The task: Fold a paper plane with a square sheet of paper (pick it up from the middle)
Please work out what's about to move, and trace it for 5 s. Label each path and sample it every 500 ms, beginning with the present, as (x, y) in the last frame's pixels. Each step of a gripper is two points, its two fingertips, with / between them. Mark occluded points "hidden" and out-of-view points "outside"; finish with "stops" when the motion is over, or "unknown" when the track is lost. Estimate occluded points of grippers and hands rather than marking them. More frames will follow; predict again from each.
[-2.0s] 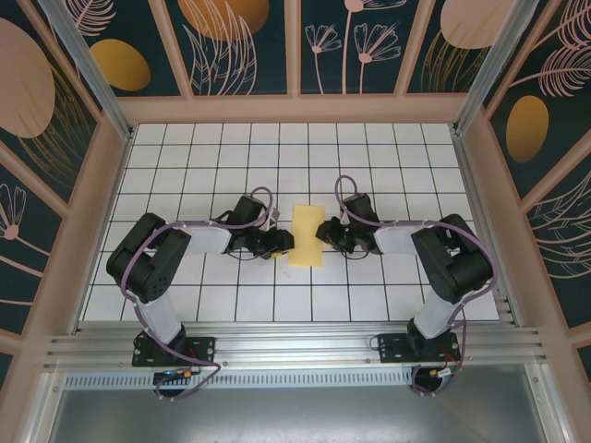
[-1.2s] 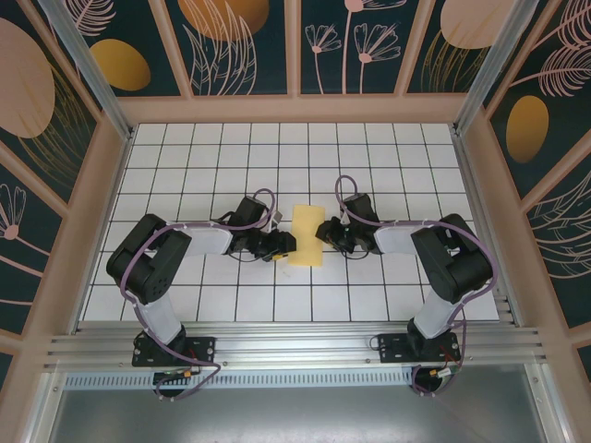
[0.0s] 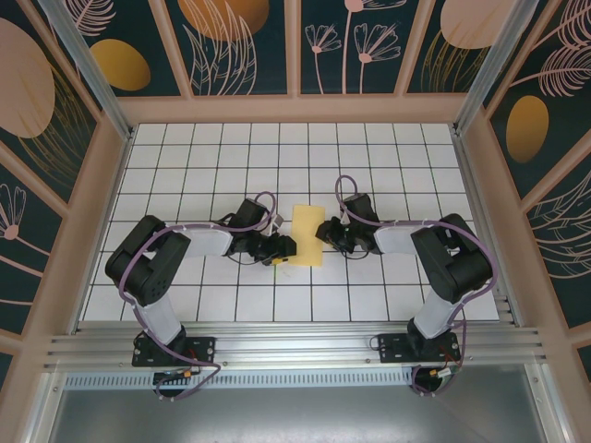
robot's left gripper: (287, 259)/(297, 254) (286, 259)/(297, 254) (285, 260)/(296, 255) (286, 262)/(296, 257) (289, 260)/(298, 256) (292, 251)/(302, 246) (295, 239)/(303, 235) (299, 232)/(304, 230) (300, 230)/(306, 227) (300, 230)/(306, 227) (288, 224)/(299, 219)
robot's right gripper: (317, 236)/(323, 240) (317, 236)/(323, 240) (317, 235)/(323, 239) (317, 235)/(323, 239) (316, 235)/(323, 239) (316, 235)/(323, 239) (318, 231)/(327, 236) (300, 249)/(310, 247) (285, 262)/(296, 255) (295, 254)/(297, 252) (296, 245)/(297, 245)

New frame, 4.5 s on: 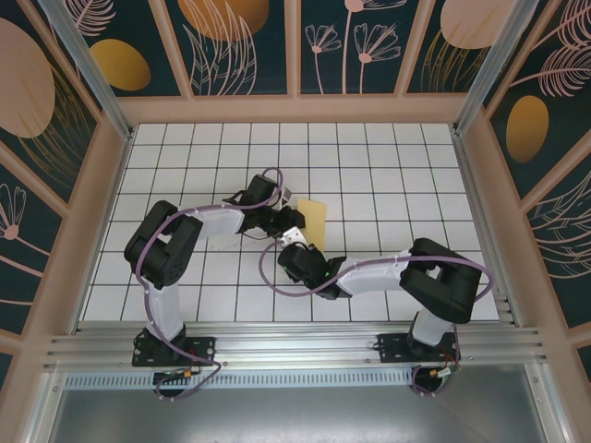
robot's left gripper: (300, 230)/(306, 227) (289, 225)/(299, 220) (267, 224)/(280, 217) (287, 233)/(298, 223) (302, 232)/(310, 224) (306, 236)/(313, 229) stops
robot's right gripper: (295, 254)/(297, 252) (297, 245)/(297, 245) (287, 249)/(288, 248) (290, 248)/(291, 247) (294, 246)/(295, 246) (294, 249)/(306, 246) (280, 259)/(300, 253) (288, 253)/(304, 249) (297, 253)/(302, 252) (303, 259)/(304, 259) (297, 255)/(301, 254)

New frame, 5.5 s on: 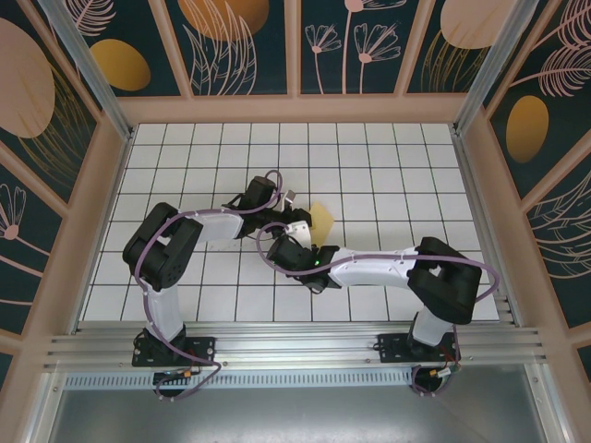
robot's left gripper: (307, 233)/(315, 227) (299, 231)/(309, 224) (287, 228)/(295, 224) (292, 244)/(297, 242) (294, 253)/(299, 251) (294, 252)/(299, 250) (294, 252)/(299, 250) (294, 252)/(299, 250) (294, 251)/(300, 250) (296, 235)/(304, 233) (309, 228)/(315, 224)
robot's right gripper: (295, 253)/(300, 252) (301, 256)/(302, 256) (309, 253)/(310, 253) (308, 251)/(309, 251) (314, 254)/(315, 254) (315, 253)/(315, 253) stops

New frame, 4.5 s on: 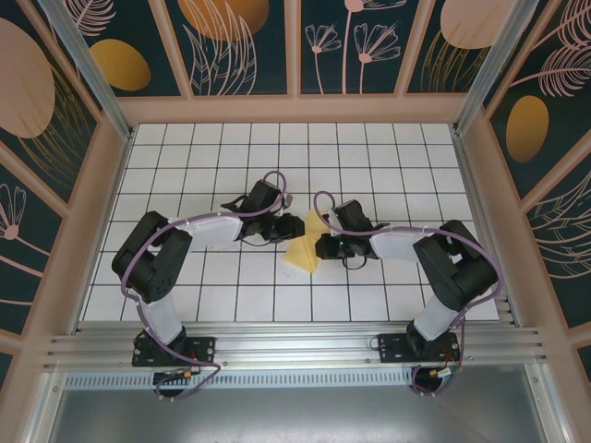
robot's left gripper: (296, 235)/(304, 233) (309, 228)/(315, 224) (309, 235)/(314, 232) stops
robot's right gripper: (317, 251)/(318, 251) (317, 251)/(318, 251) (317, 251)/(318, 251) (313, 246)/(321, 247) (314, 248)/(314, 248) (307, 257)/(307, 258) (307, 257)/(307, 257) (301, 256)/(302, 256) (307, 263)/(308, 263) (306, 264)/(307, 264) (310, 251)/(311, 251)

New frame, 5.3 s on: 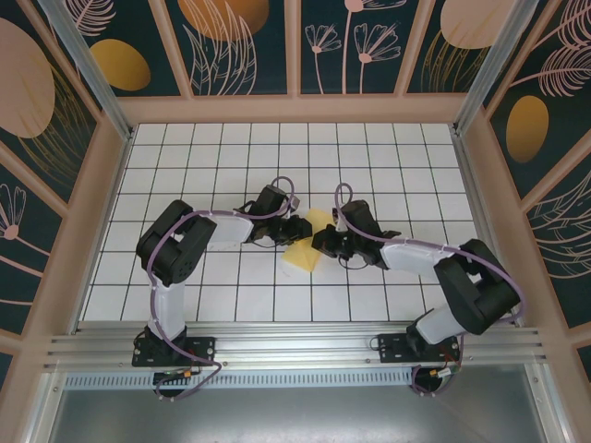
robot's left gripper: (307, 237)/(312, 234) (307, 237)/(312, 234) (306, 237)/(312, 234) (306, 237)/(312, 234) (307, 230)/(313, 227) (311, 238)/(315, 235) (309, 242)/(313, 240) (299, 231)/(304, 229) (291, 216)/(296, 213) (309, 229)/(313, 227) (306, 237)/(310, 235)
robot's right gripper: (312, 243)/(313, 244) (307, 257)/(308, 258) (307, 259)/(308, 260) (306, 265)/(307, 265) (305, 265)/(306, 265) stops

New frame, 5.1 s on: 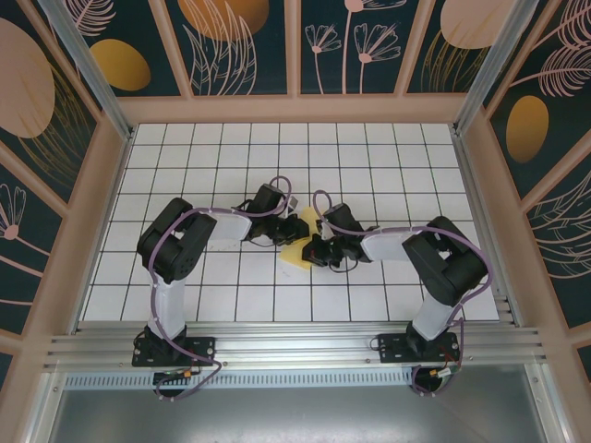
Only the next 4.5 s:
robot's right gripper: (302, 258)/(303, 259) (301, 255)/(301, 255) (305, 262)/(305, 262) (308, 269)/(308, 269) (330, 241)/(331, 241) (310, 245)/(310, 246) (303, 257)/(303, 257) (303, 257)/(303, 257) (303, 257)/(303, 258) (305, 264)/(305, 264)

